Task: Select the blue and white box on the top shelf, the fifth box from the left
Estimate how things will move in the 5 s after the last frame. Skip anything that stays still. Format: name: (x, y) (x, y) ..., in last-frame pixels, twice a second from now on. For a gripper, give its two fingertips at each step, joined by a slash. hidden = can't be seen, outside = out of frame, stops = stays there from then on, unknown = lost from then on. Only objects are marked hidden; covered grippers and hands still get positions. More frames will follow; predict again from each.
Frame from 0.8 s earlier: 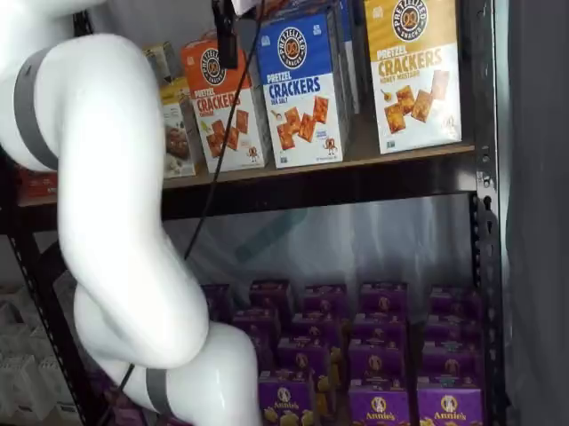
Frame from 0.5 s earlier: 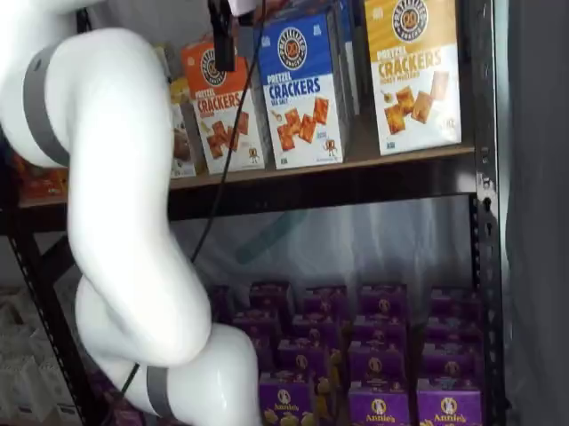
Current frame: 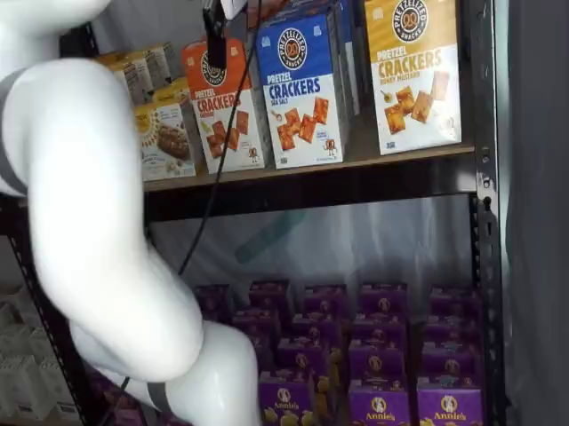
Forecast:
robot gripper: (217, 67)/(223, 53) (230, 51)/(236, 37) (248, 47)/(252, 33) (262, 45)/(267, 31) (267, 50)/(272, 36) (271, 56)/(276, 41) (272, 59)/(277, 46) (273, 63)/(278, 52) (274, 65)/(278, 56) (273, 63)/(278, 55) (269, 63)/(273, 55)

